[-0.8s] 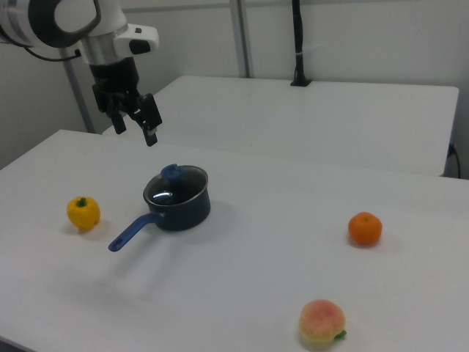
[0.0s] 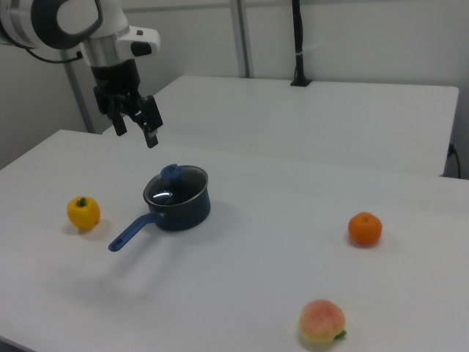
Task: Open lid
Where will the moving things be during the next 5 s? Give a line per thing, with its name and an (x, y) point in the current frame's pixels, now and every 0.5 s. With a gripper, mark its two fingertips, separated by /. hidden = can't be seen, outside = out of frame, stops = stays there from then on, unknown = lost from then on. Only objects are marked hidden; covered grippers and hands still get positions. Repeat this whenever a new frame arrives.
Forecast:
glass lid with blue knob: (176, 185) (176, 185) (176, 185) (176, 185) (176, 185) (176, 185) (174, 184) (169, 181) (171, 191) (174, 204) (178, 217)
gripper: (153, 145)/(124, 134) (152, 149)/(123, 140) (166, 144)/(141, 133) (178, 157)/(154, 146) (183, 171)/(161, 162) (182, 174)/(161, 165) (180, 179)/(166, 174) (179, 178)/(166, 173) (178, 164)/(164, 159) (180, 155)/(164, 152) (194, 198)/(174, 196)

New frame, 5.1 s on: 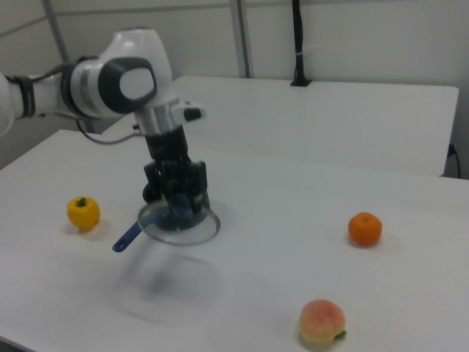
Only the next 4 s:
glass lid with blue knob: (179, 220) (178, 240) (178, 261) (178, 278) stops
gripper: (197, 211)/(177, 210) (197, 262)/(175, 260) (196, 271)/(177, 269) (191, 269)/(173, 267) (190, 269)/(166, 265) (197, 236)/(170, 233) (181, 173)/(156, 164) (154, 147)/(131, 135) (158, 134)/(128, 124)

